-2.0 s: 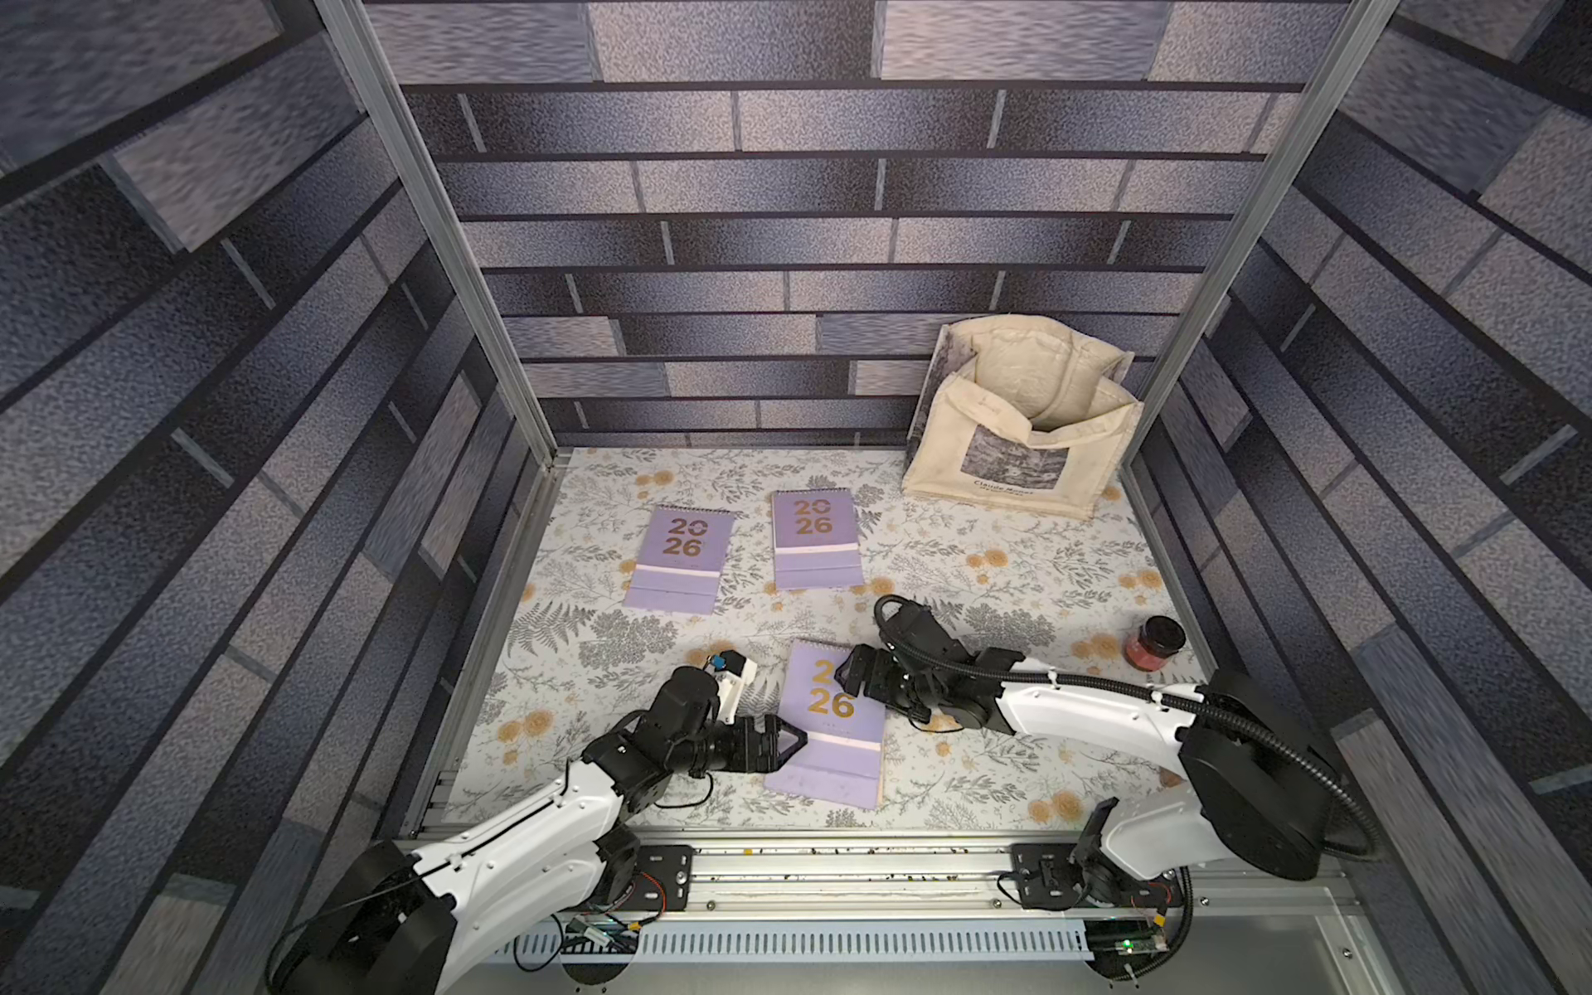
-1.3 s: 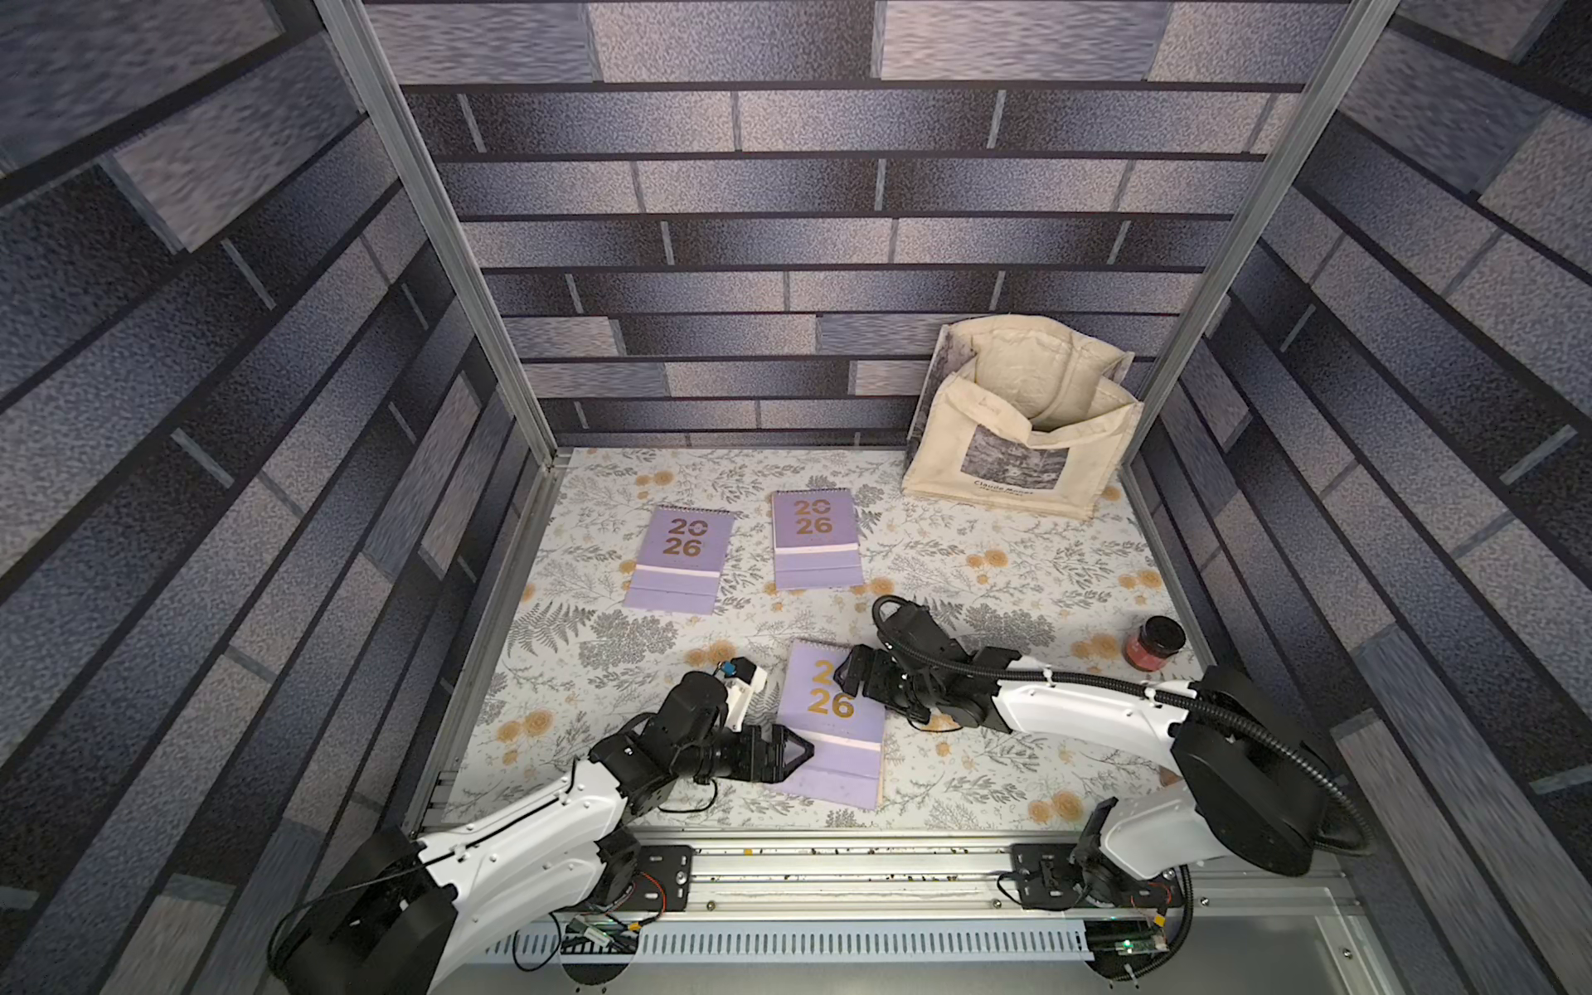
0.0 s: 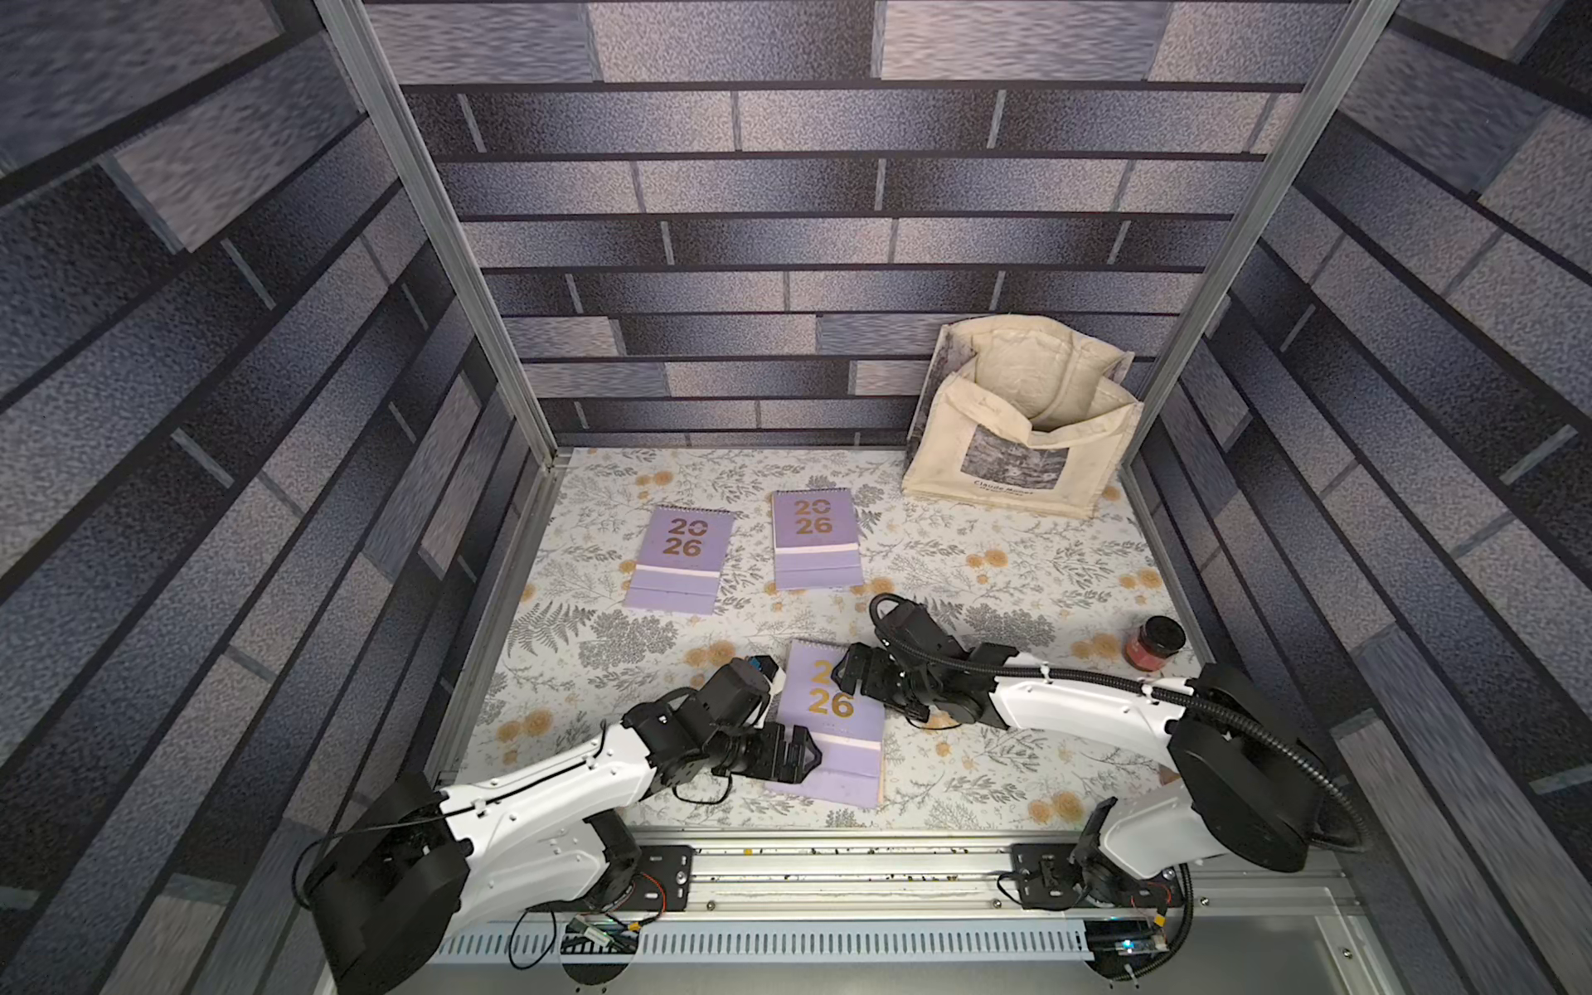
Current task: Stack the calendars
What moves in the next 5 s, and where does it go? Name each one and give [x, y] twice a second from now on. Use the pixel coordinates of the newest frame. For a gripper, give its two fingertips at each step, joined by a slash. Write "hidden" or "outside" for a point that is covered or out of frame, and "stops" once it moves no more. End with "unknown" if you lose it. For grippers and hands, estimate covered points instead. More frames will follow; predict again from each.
robot's left gripper: [764, 754]/[819, 761] [772, 751]/[827, 759] [772, 750]/[830, 761] [760, 761]/[820, 775] [767, 766]/[826, 783] [768, 763]/[828, 781] [772, 765]/[832, 784] [773, 766]/[833, 785] [771, 765]/[831, 784] [757, 750]/[819, 767] [729, 672]/[790, 672]

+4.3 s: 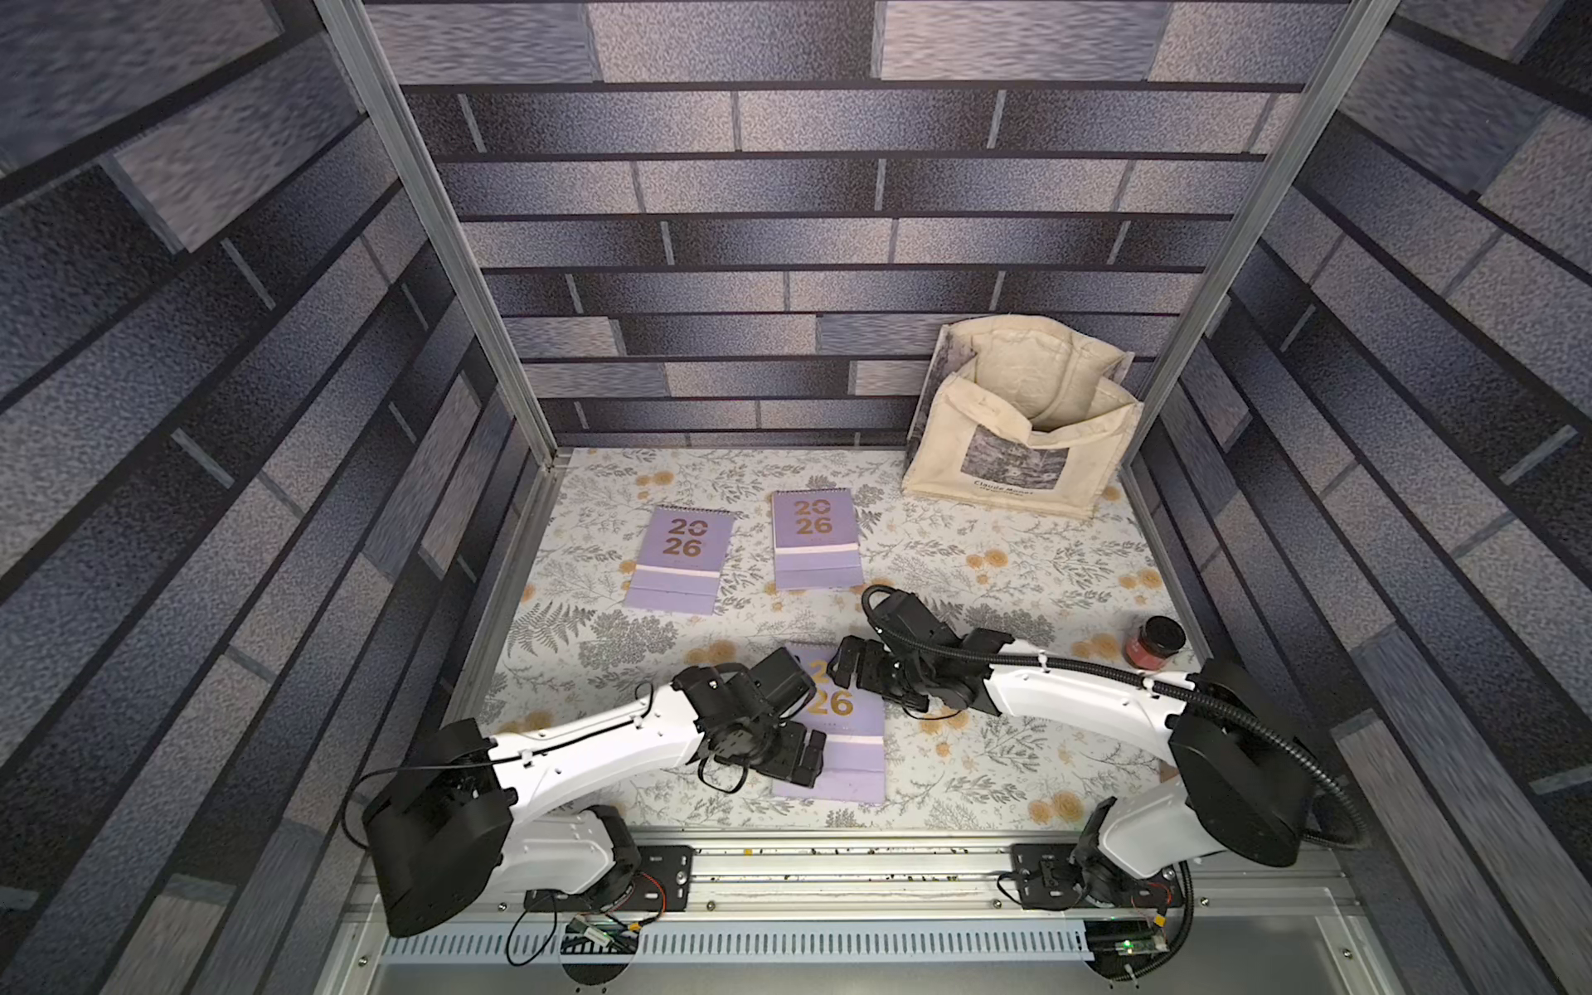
robot's left gripper: [757, 754]/[819, 771] [748, 730]/[810, 743] [717, 617]/[772, 603] [748, 555]/[798, 541] [758, 537]/[804, 523] [763, 542]/[807, 528] [772, 541]/[809, 526] [778, 551]/[810, 538] [780, 563]/[809, 553] stops
robot's right gripper: [830, 667]/[884, 686] [834, 668]/[888, 685] [864, 597]/[916, 615] [839, 546]/[883, 558] [830, 532]/[872, 544] [823, 527]/[860, 538] [833, 532]/[854, 540] [845, 538]/[859, 544] stops

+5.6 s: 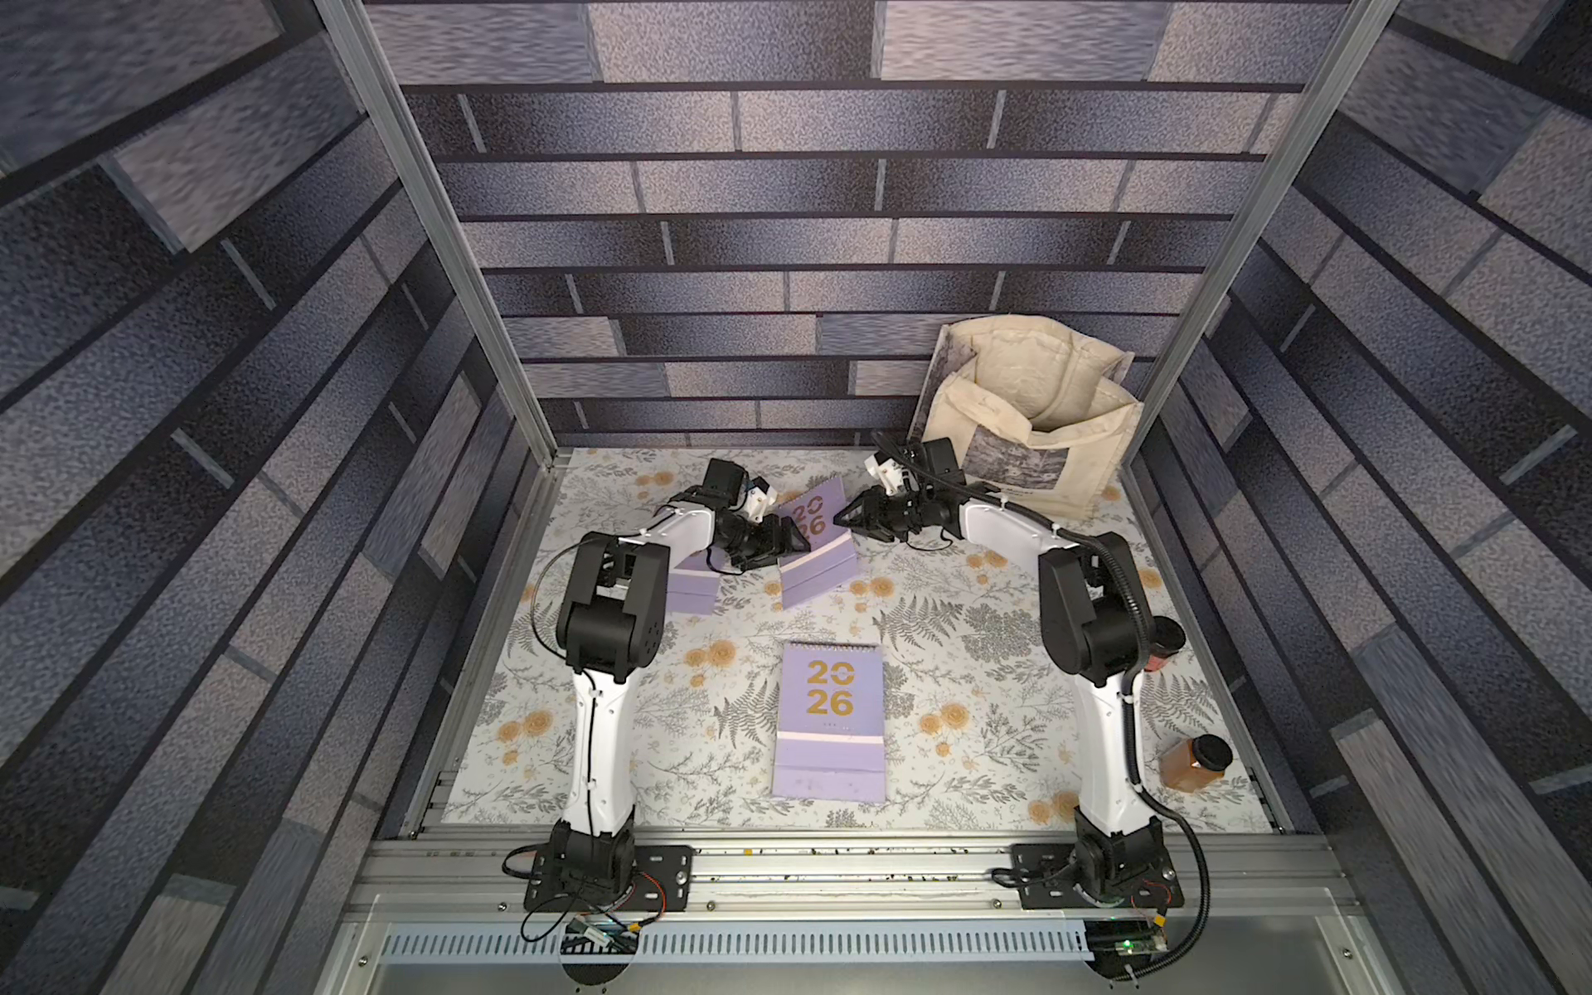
purple 2026 desk calendar: [813, 540] [816, 540] [818, 538] [844, 521] [855, 597] [850, 659] [837, 673] [835, 685] [832, 696] stops
robot's left gripper: [780, 559]/[810, 548] [783, 559]/[812, 548] [782, 557]/[814, 545] [763, 525]/[802, 515] [763, 556]/[798, 552] [762, 597]/[799, 607] [759, 599]/[797, 613] [763, 604]/[803, 619] [765, 612]/[806, 624] stops
robot's right gripper: [834, 519]/[844, 526] [823, 531]/[832, 537] [828, 533]/[831, 535] [855, 500]/[859, 501] [859, 620]/[864, 622] [868, 662]/[872, 664] [853, 680]/[857, 682] [845, 693]/[849, 695] stops

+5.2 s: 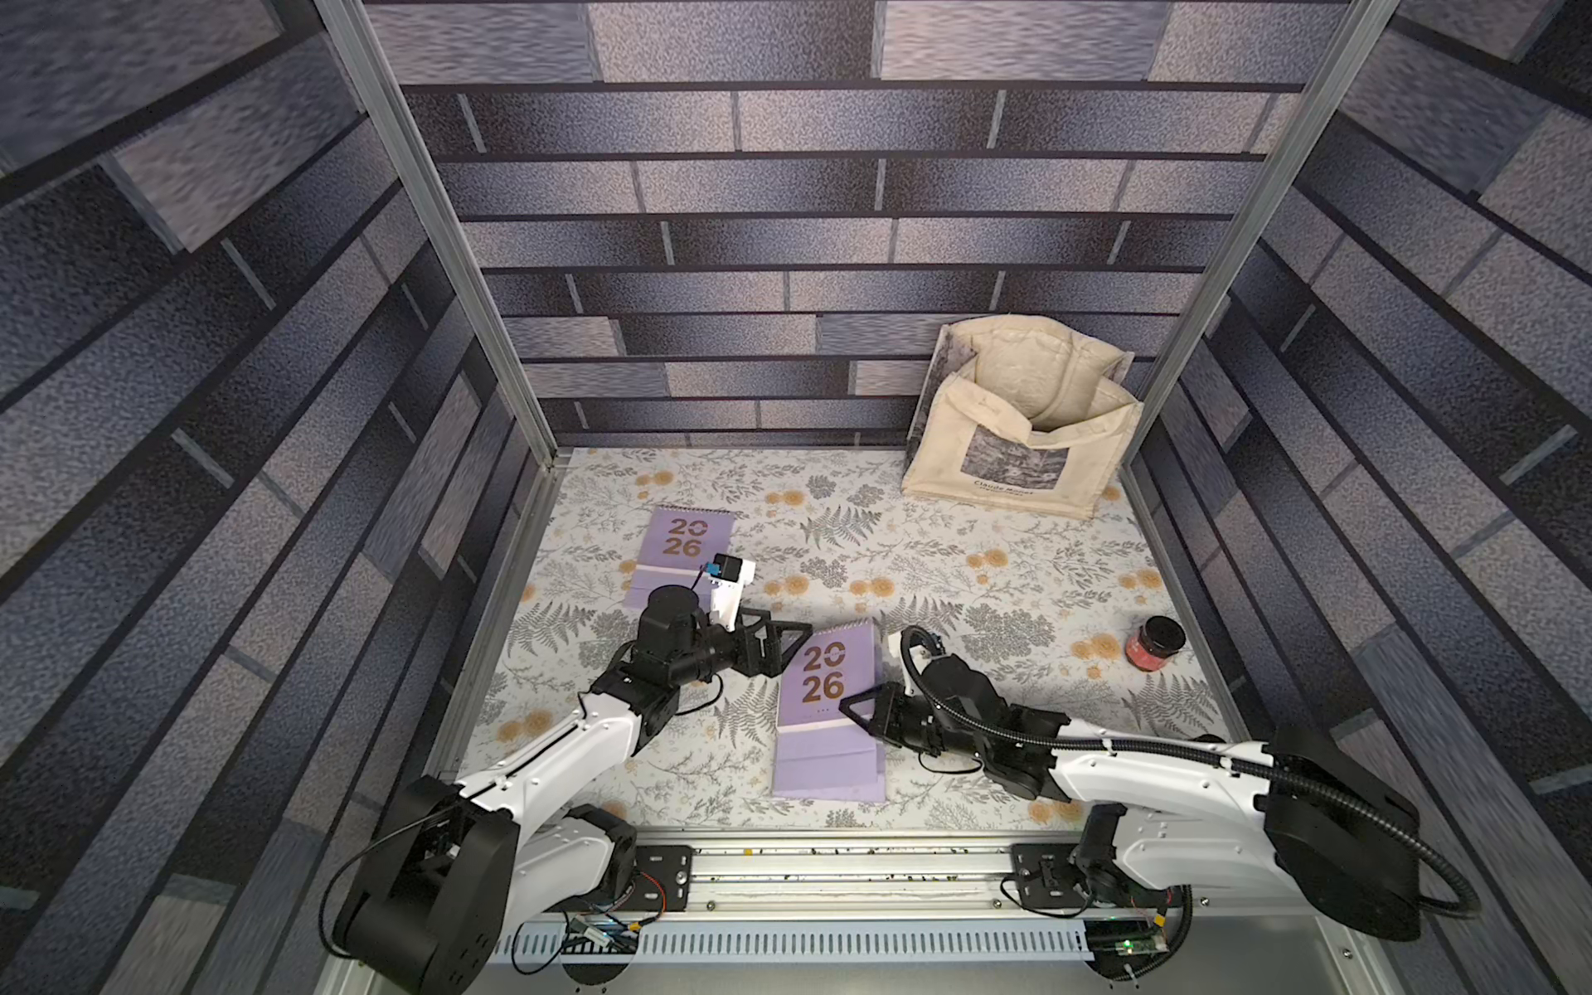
robot's left gripper: [770, 616]/[810, 630] [772, 618]/[812, 632] [782, 622]/[820, 638] [801, 638]/[838, 658] stops

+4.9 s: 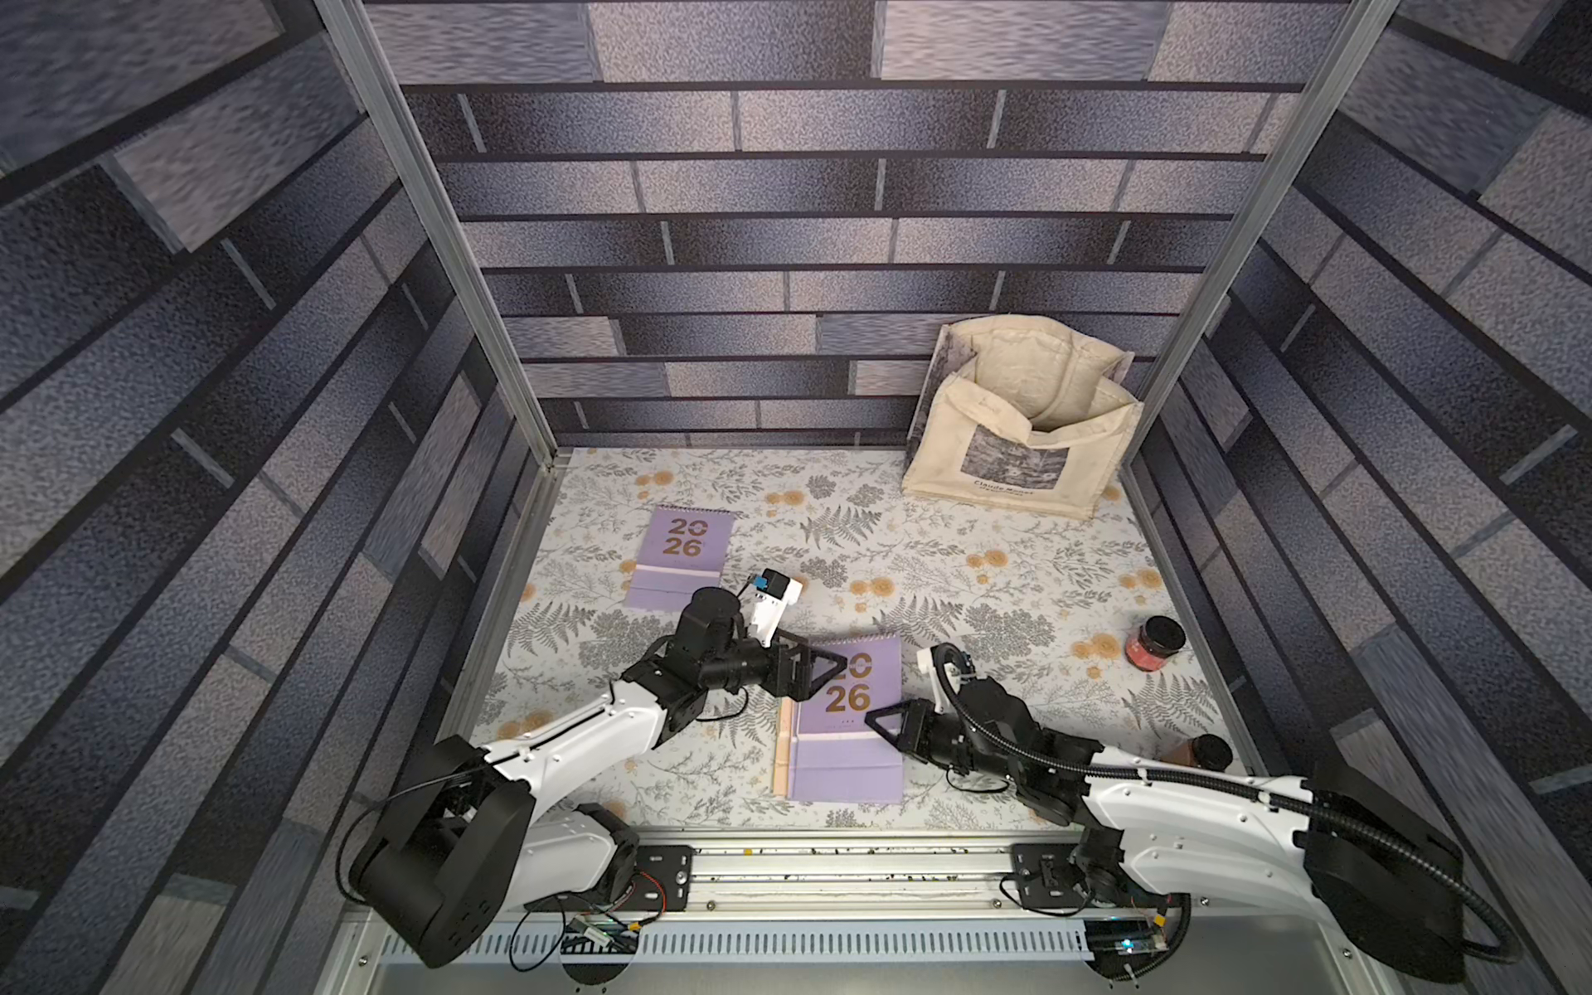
robot's left gripper: [808, 645]/[845, 664] [813, 653]/[851, 670] [814, 655]/[854, 671] [812, 654]/[853, 670] [784, 622]/[830, 635] [759, 643]/[806, 642] [768, 643]/[813, 637] [767, 668]/[811, 658] [777, 664]/[818, 653] stops
robot's right gripper: [869, 715]/[873, 718] [870, 721]/[881, 728] [865, 718]/[889, 731] [852, 707]/[893, 727] [879, 721]/[934, 742] [854, 705]/[910, 720] [841, 704]/[897, 716] [835, 702]/[891, 714] [829, 700]/[885, 712] stops

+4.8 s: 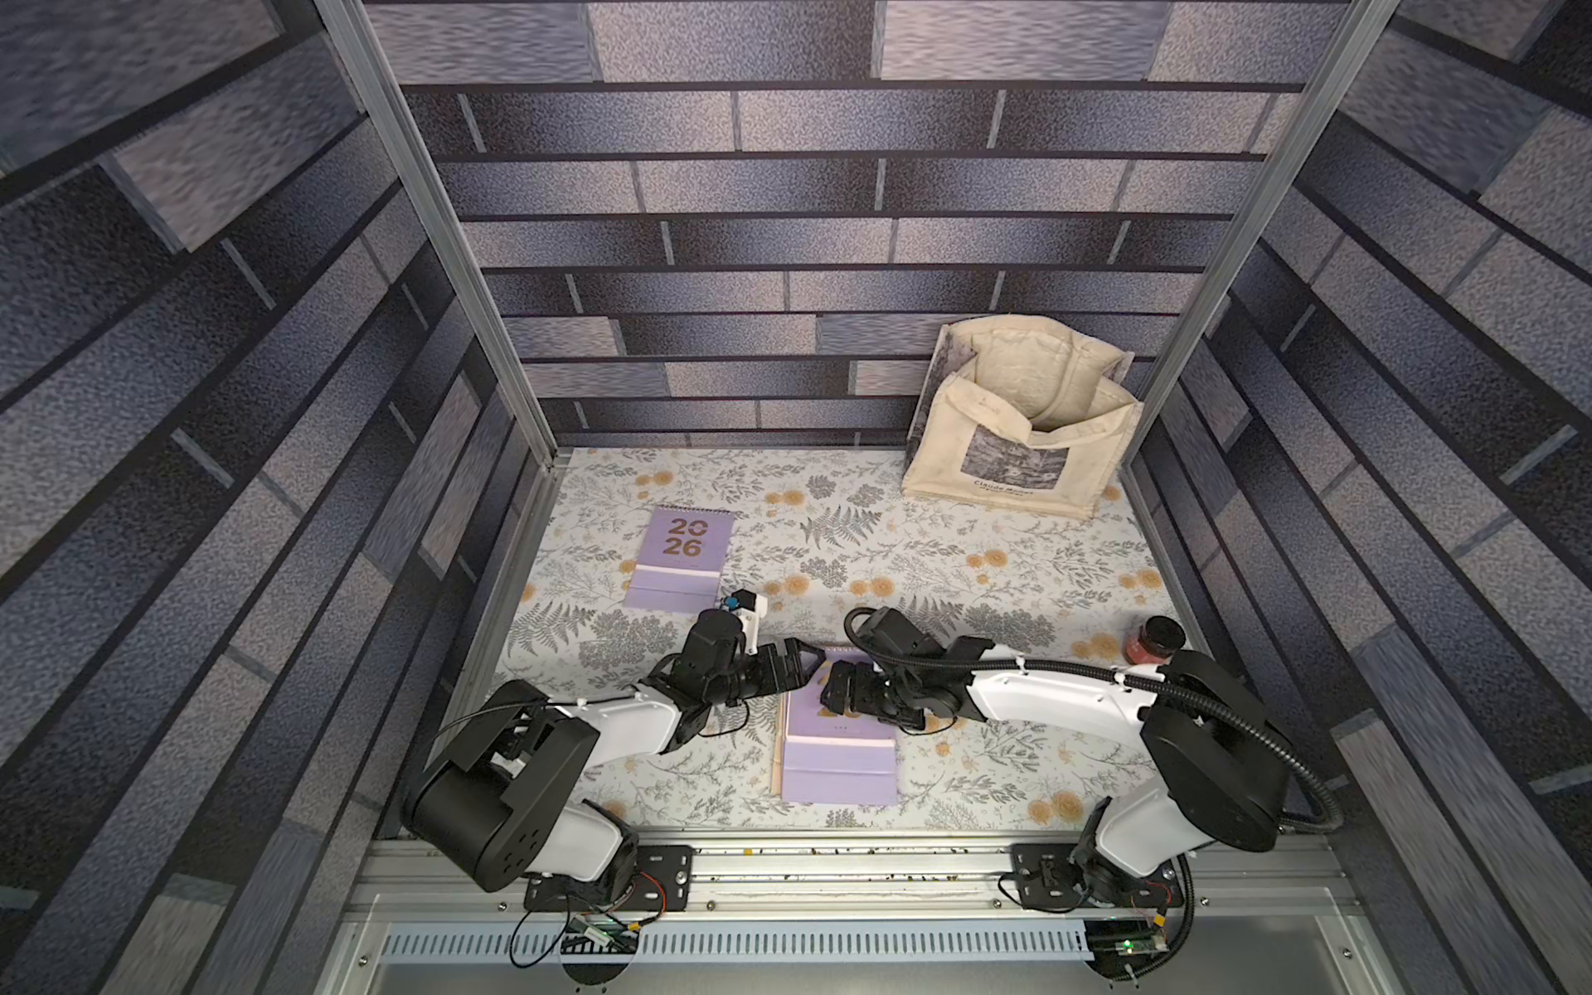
robot's left gripper: [782, 667]/[824, 657] [770, 648]/[810, 635] [769, 644]/[810, 631] [773, 641]/[814, 628] [776, 639]/[817, 626] [771, 653]/[812, 642] [766, 656]/[809, 644] [766, 655]/[808, 644] [764, 640]/[806, 625] stops
robot's right gripper: [822, 699]/[878, 712] [826, 695]/[882, 708] [839, 712]/[896, 725] [833, 728]/[893, 739] [825, 730]/[886, 740] [830, 735]/[892, 746] [819, 756]/[882, 762] [820, 750]/[884, 757] [852, 706]/[913, 719] [846, 677]/[906, 685] [831, 676]/[891, 680]

